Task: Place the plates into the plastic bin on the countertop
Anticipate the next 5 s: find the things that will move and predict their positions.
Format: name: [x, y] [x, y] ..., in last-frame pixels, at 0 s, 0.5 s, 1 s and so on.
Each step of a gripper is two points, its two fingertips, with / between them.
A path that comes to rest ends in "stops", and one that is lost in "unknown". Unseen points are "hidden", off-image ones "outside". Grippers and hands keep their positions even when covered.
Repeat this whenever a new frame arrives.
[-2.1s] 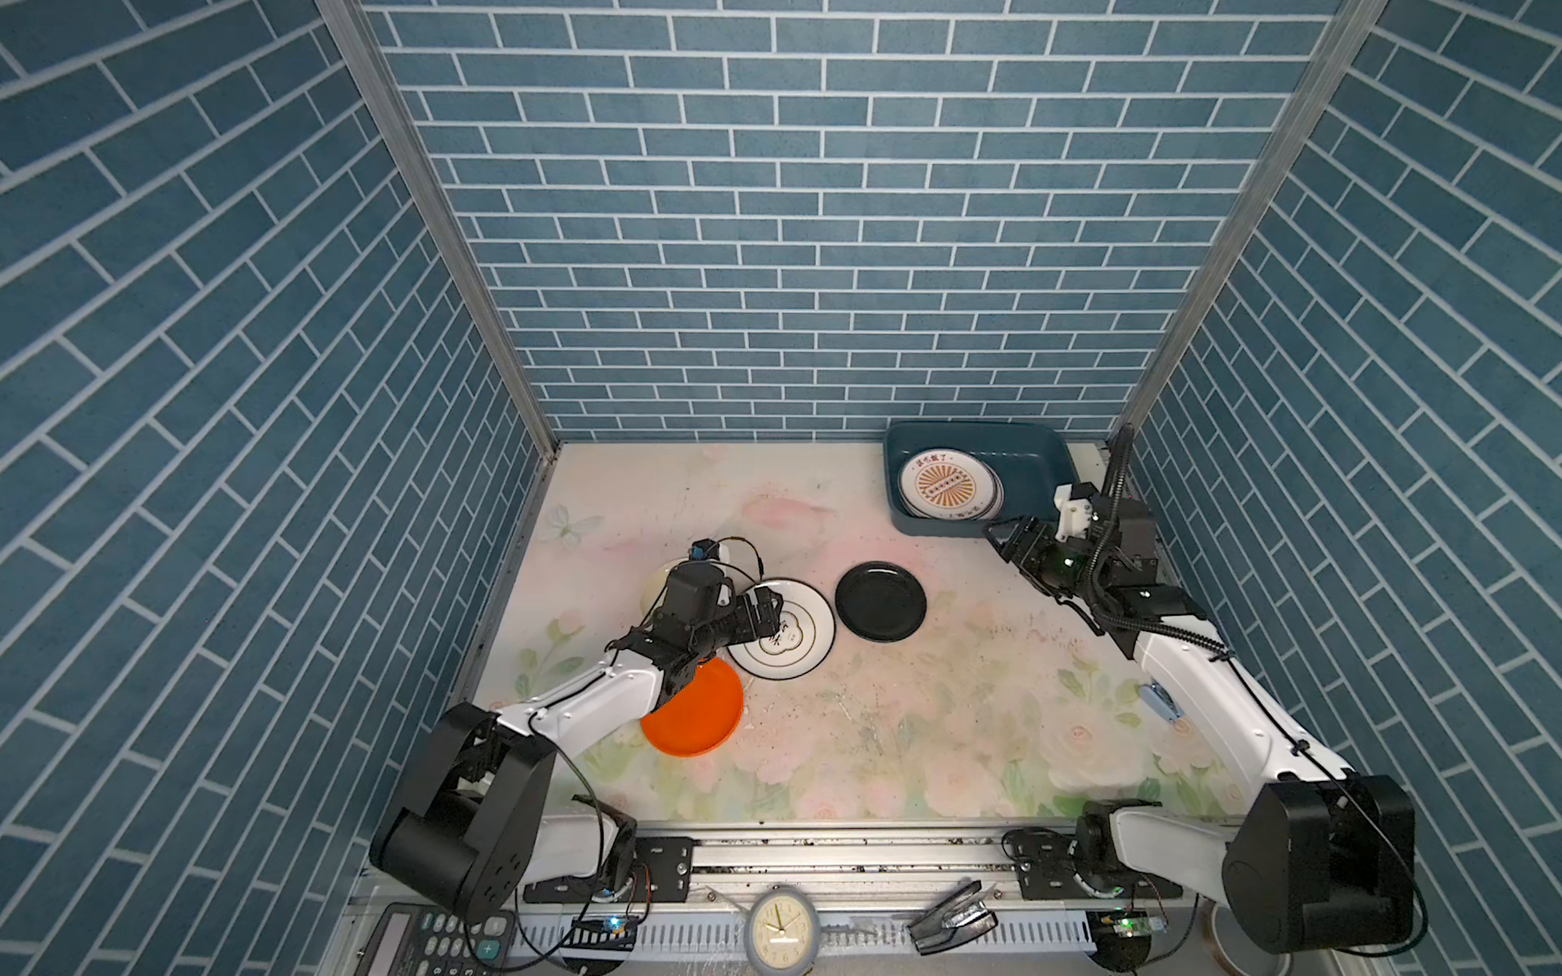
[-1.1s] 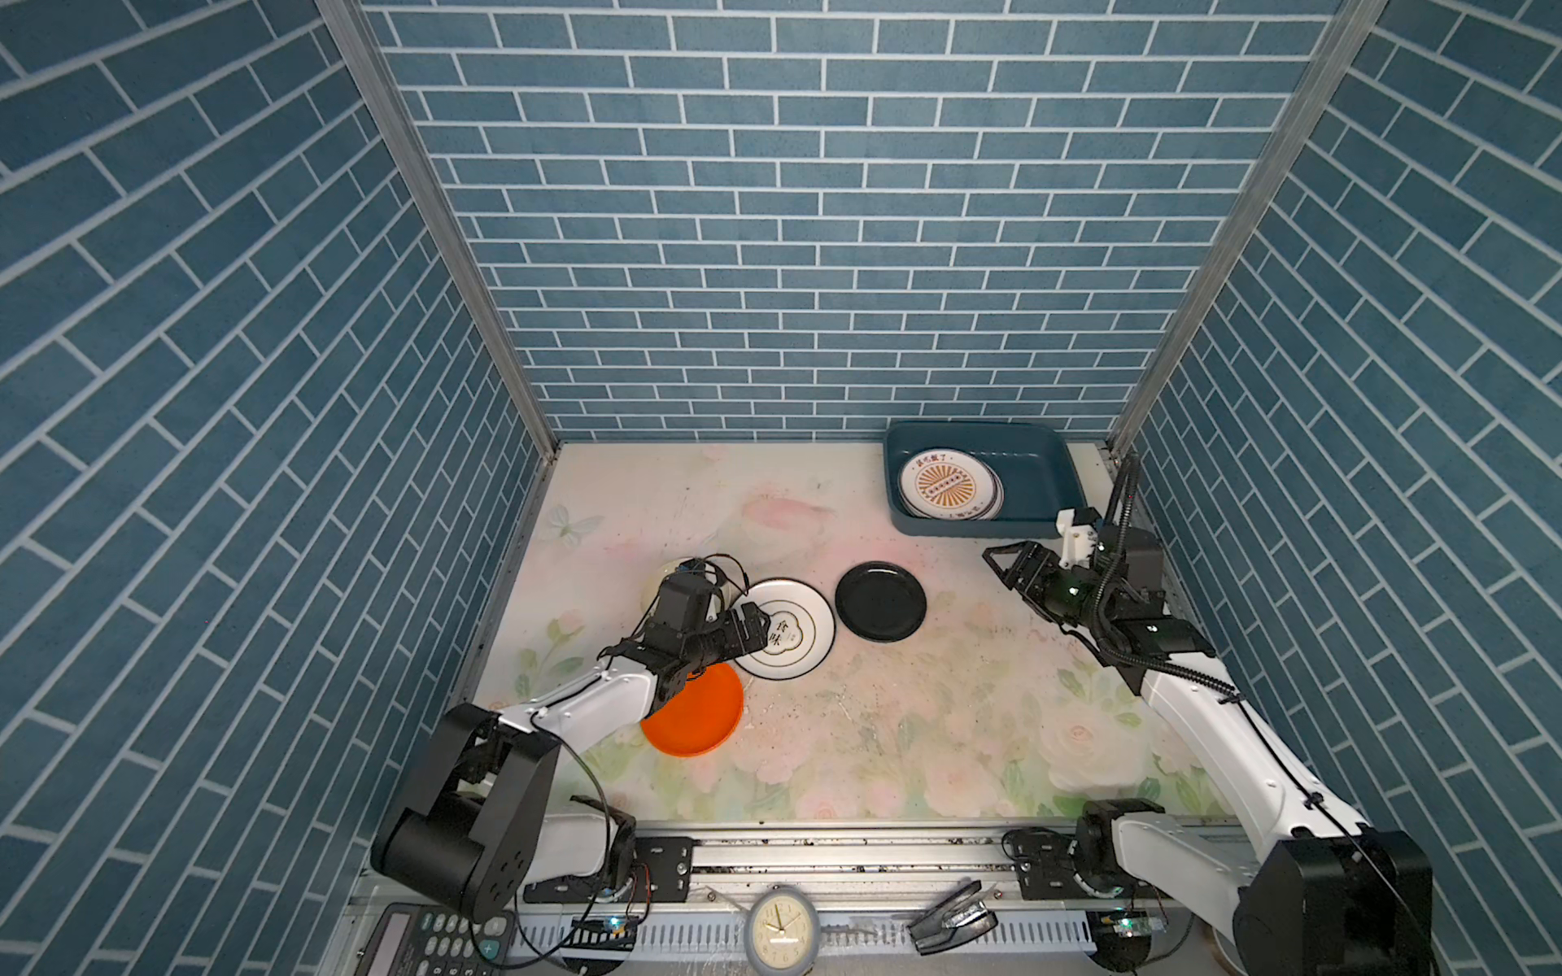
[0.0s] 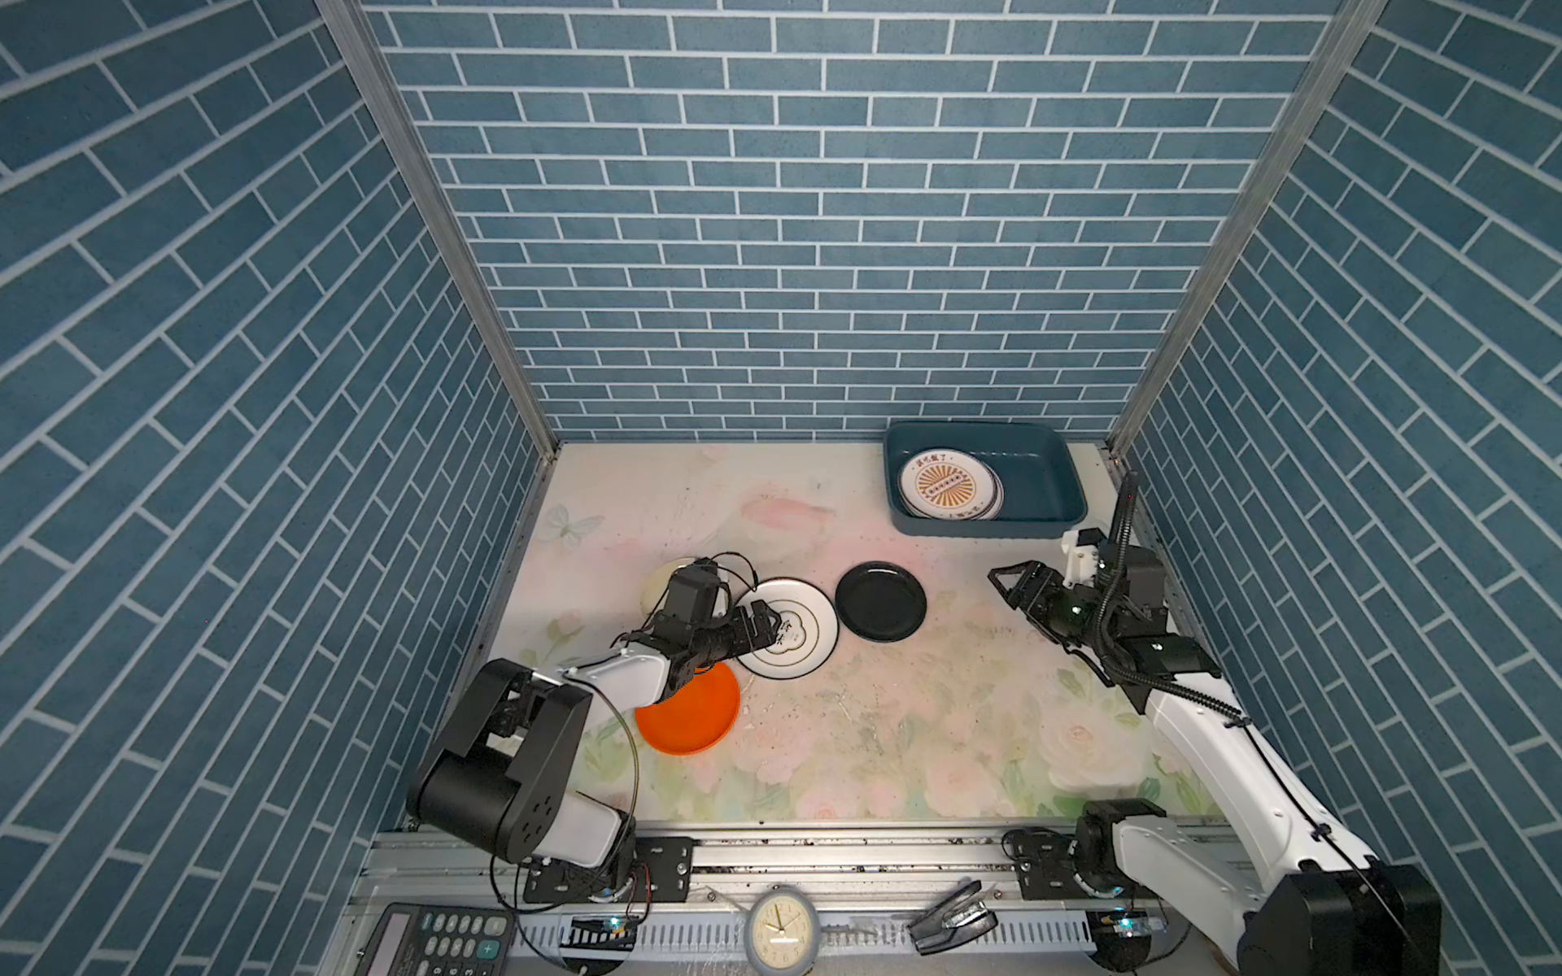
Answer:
robot's left gripper: [733, 635]/[780, 620] [736, 634]/[779, 619] [743, 632]/[777, 619] [745, 634]/[775, 623] [748, 639]/[769, 632] [749, 641]/[765, 636] [753, 636]/[763, 633] [760, 624]/[763, 623] [761, 623]/[764, 622] [761, 621]/[763, 620] [755, 610]/[757, 609]

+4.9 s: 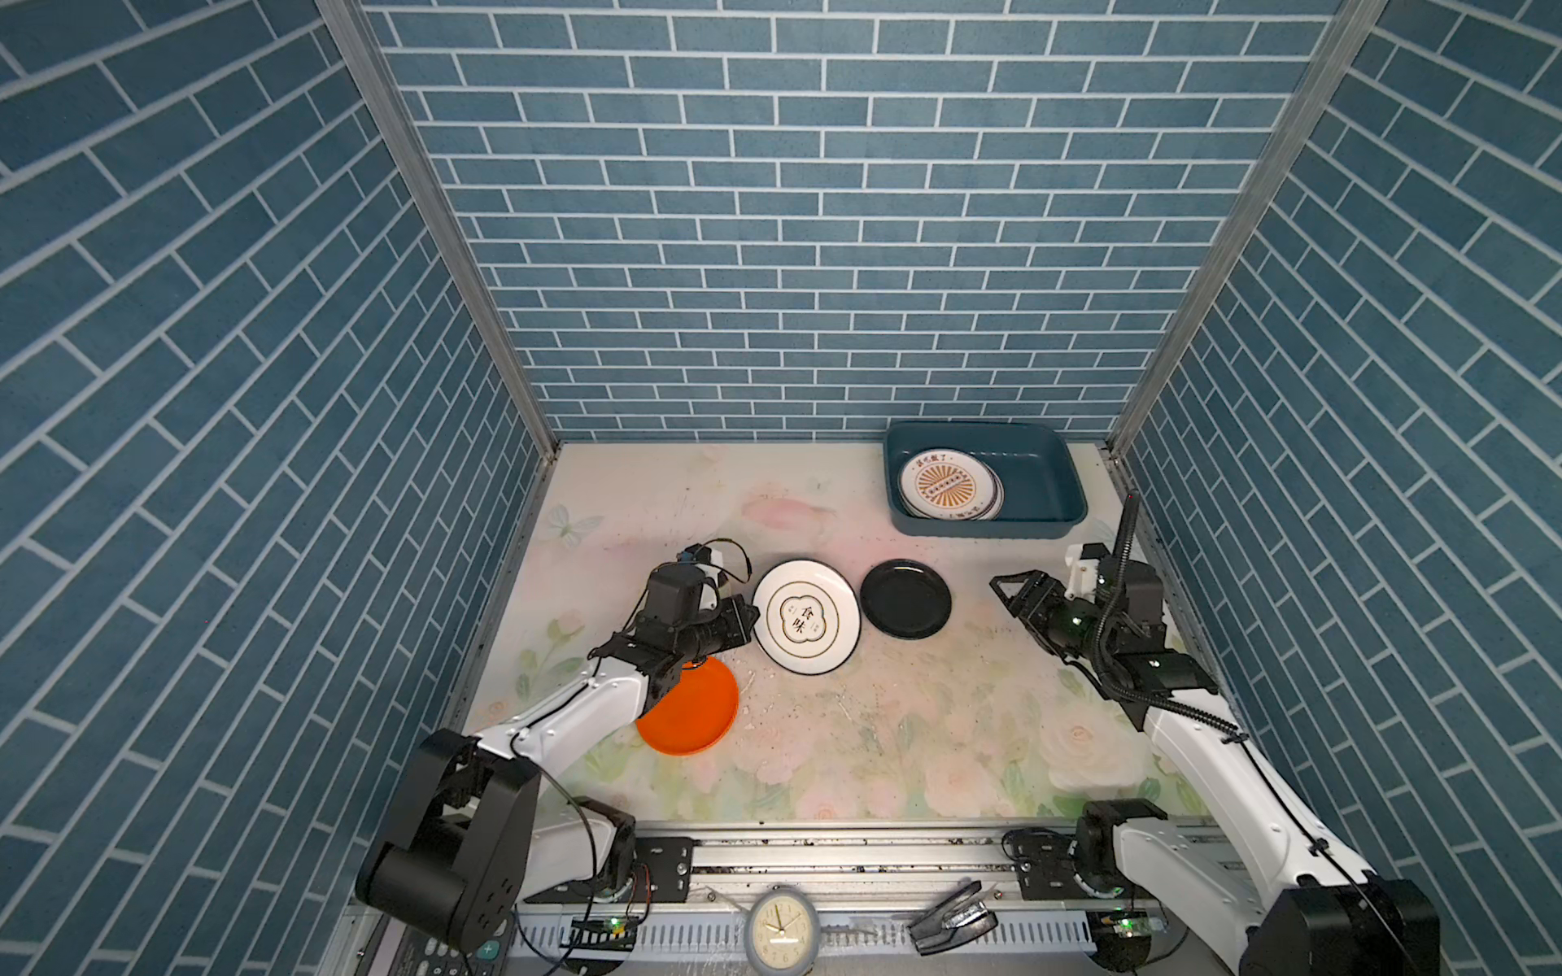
white plate with dark rim and emblem: [805, 615] [805, 600] [831, 574] [864, 550] [895, 534] [910, 544] [908, 542] [910, 546] [912, 547] [915, 532] [938, 503]
robot's left gripper: [756, 613]/[759, 612] [754, 600]/[757, 599] [785, 569]/[787, 568] [830, 527]/[833, 525] [847, 529]/[850, 528] [861, 540]/[864, 538] [857, 541]/[859, 539] [843, 545]/[884, 529] [836, 539]/[883, 523] [827, 534]/[875, 518] [814, 535]/[864, 520]
robot's right gripper: [993, 580]/[1012, 604] [982, 583]/[998, 606] [965, 586]/[980, 607] [949, 564]/[962, 584] [943, 567]/[955, 587] [942, 560]/[945, 568] [943, 556]/[943, 557] [943, 559]/[944, 560] [945, 559]/[945, 560] [947, 544]/[947, 545] [974, 502]/[975, 503]

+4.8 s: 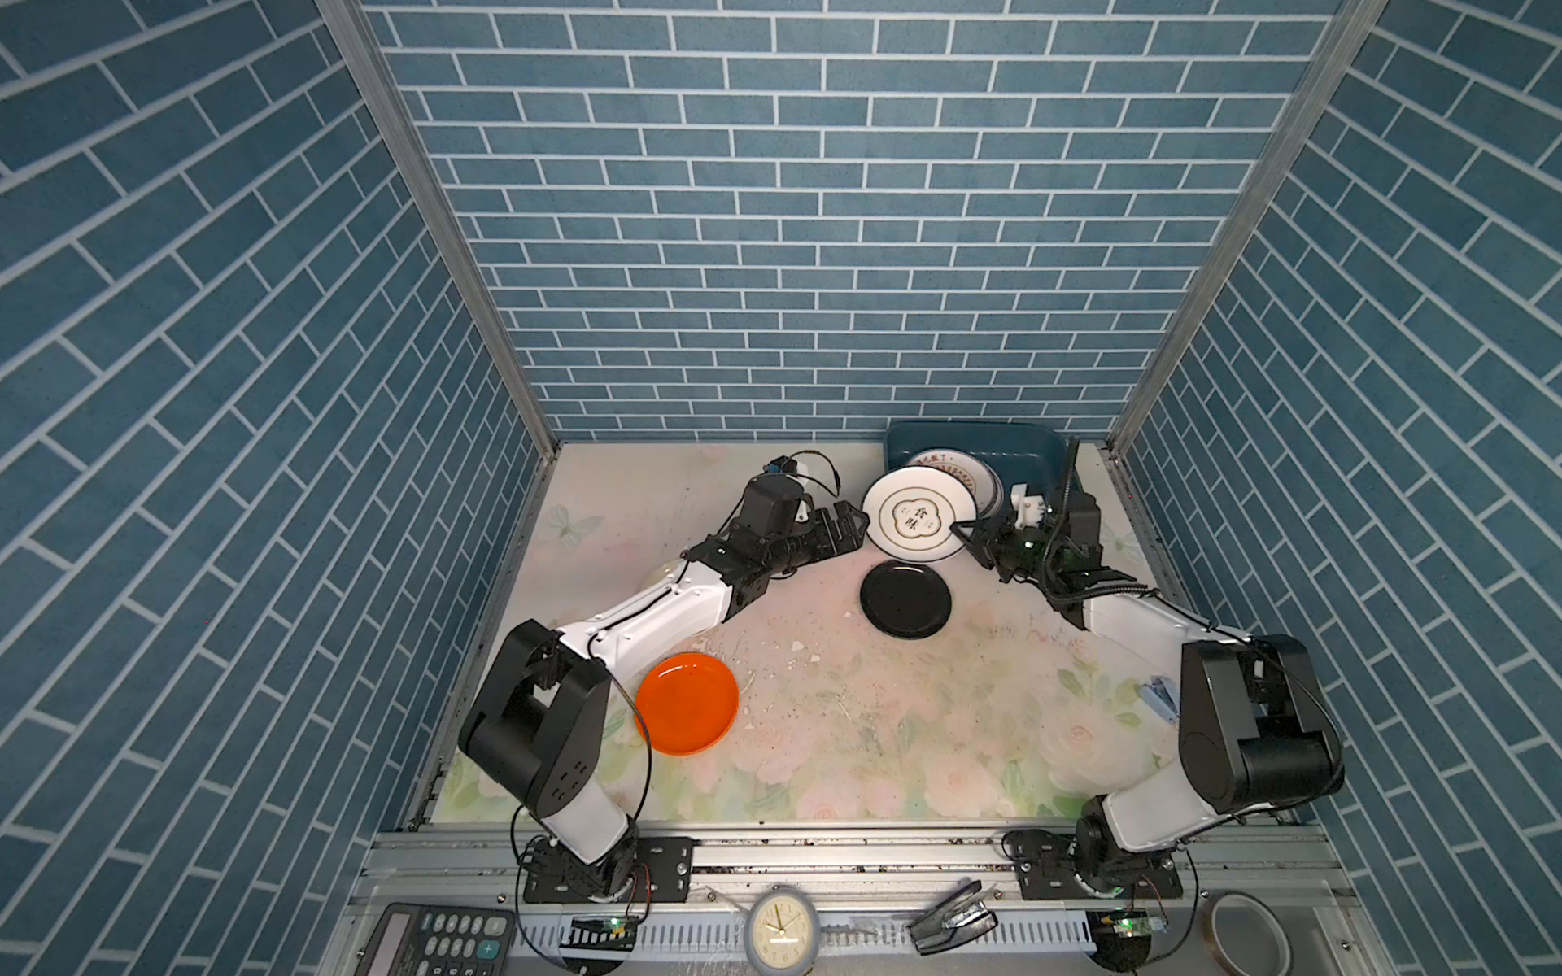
white plate with dark rim and emblem: [918, 515] [969, 484] [971, 477] [961, 476] [950, 481] stops
robot's left gripper: [819, 534]/[867, 518] [804, 531]/[855, 517] [788, 537]/[842, 525] [781, 537]/[836, 525] [775, 537]/[831, 525] [774, 541]/[828, 529] [765, 547]/[820, 535] [758, 570]/[813, 559] [738, 583]/[795, 573] [678, 611]/[737, 592] [660, 651]/[715, 624]
robot's right gripper: [955, 525]/[956, 527] [1003, 487]/[1004, 489] [1009, 476]/[1010, 477] [996, 485]/[997, 486] [971, 466]/[990, 493] [976, 458]/[997, 484] [982, 460]/[1006, 484] [982, 493]/[1008, 515] [977, 535]/[1003, 557] [962, 566]/[987, 587] [949, 586]/[964, 603]

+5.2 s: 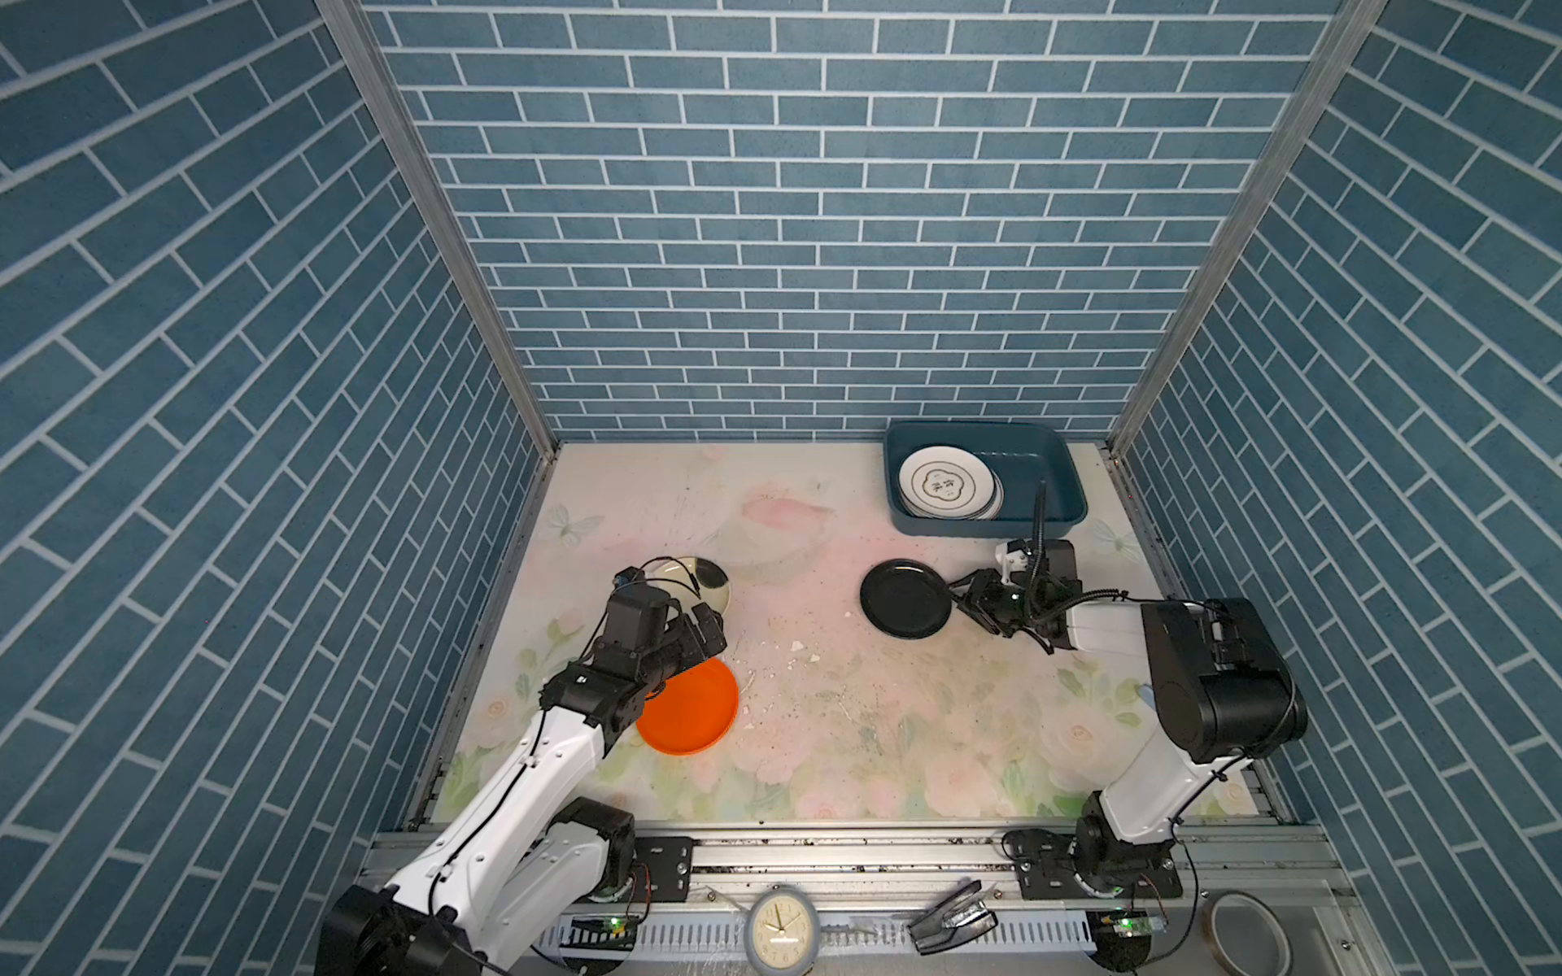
black plate: [905, 598] [905, 596] [908, 587] [921, 565] [939, 521] [957, 477] [947, 466] [940, 468] stops
robot's left gripper: [667, 645]/[720, 618] [678, 629]/[730, 604] [687, 621]/[737, 596] [686, 611]/[737, 588] [673, 605]/[728, 586] [668, 608]/[725, 593] [663, 606]/[720, 593] stops
robot's right gripper: [946, 587]/[958, 601] [941, 593]/[945, 598] [945, 595]/[946, 596] [962, 570]/[963, 571] [981, 522]/[982, 523] [999, 478]/[1000, 479] [984, 467]/[985, 467] [977, 469]/[978, 470] [970, 458]/[984, 470] [991, 467]/[1007, 478] [1010, 514]/[1027, 525]

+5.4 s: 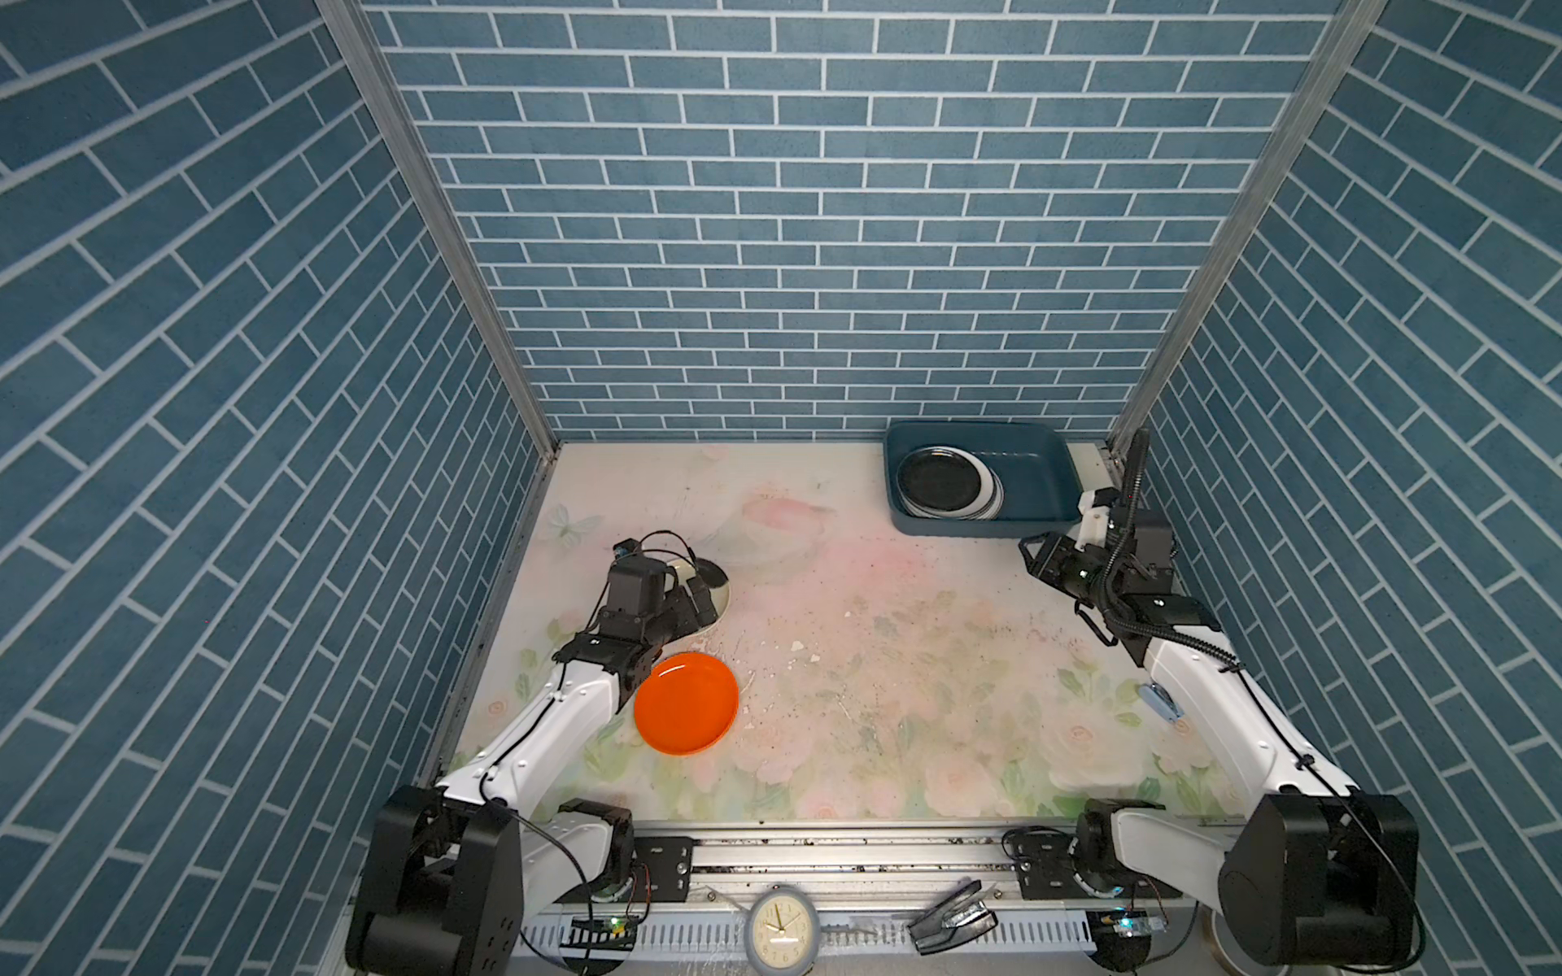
cream plate with dark patch: [686, 595] [686, 595] [686, 595] [687, 595] [696, 593] [708, 588] [713, 586] [720, 582] [764, 574] [834, 581] [885, 592]
robot's left gripper: [652, 613]/[707, 590] [637, 612]/[688, 582] [635, 625]/[679, 589] [640, 634]/[682, 597] [655, 609]/[683, 581] [671, 608]/[677, 603] [675, 603]/[677, 601] [676, 605]/[678, 603] [720, 578]/[722, 576] [793, 580]/[796, 579] [843, 583]/[846, 582]
robot's right gripper: [1022, 541]/[1039, 551] [1014, 553]/[1043, 570] [1004, 560]/[1041, 586] [1011, 566]/[1049, 595] [1022, 582]/[1063, 613] [1017, 588]/[1058, 621] [1022, 601]/[1062, 638] [1012, 595]/[1050, 629] [989, 582]/[1016, 613] [954, 571]/[970, 593] [934, 584]/[941, 592]

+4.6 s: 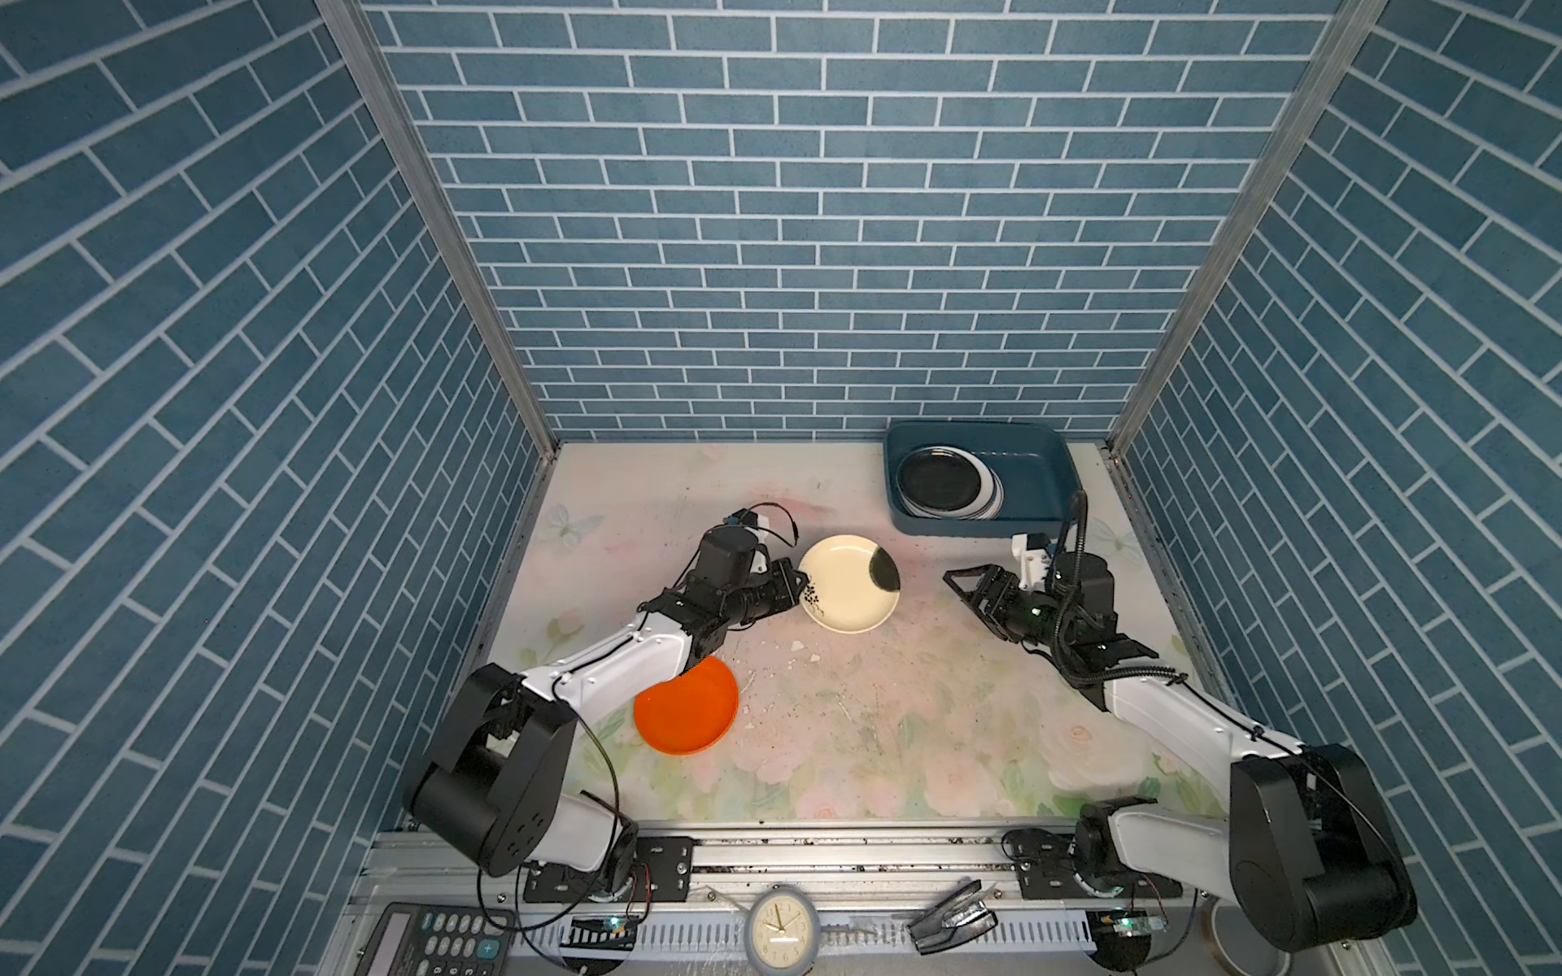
cream plate with dark patch: [847, 583] [889, 593] [893, 598] [895, 602] [907, 605] [944, 578] [967, 528] [956, 499] [944, 476] stops
robot's left gripper: [805, 580]/[808, 579] [846, 587]/[849, 586] [850, 587]/[852, 586] [829, 590]/[873, 579] [811, 581]/[861, 573] [764, 570]/[818, 562] [718, 579]/[777, 574] [693, 593]/[756, 589] [677, 599]/[742, 594] [669, 606]/[734, 602] [666, 627]/[731, 621]
robot's right gripper: [946, 576]/[961, 595] [934, 585]/[940, 593] [935, 588]/[937, 591] [937, 600]/[938, 601] [951, 604]/[952, 606] [989, 585]/[990, 586] [1015, 532]/[1017, 533] [993, 484]/[995, 485] [982, 472]/[984, 473] [964, 464]/[1001, 491] [984, 471]/[1023, 496]

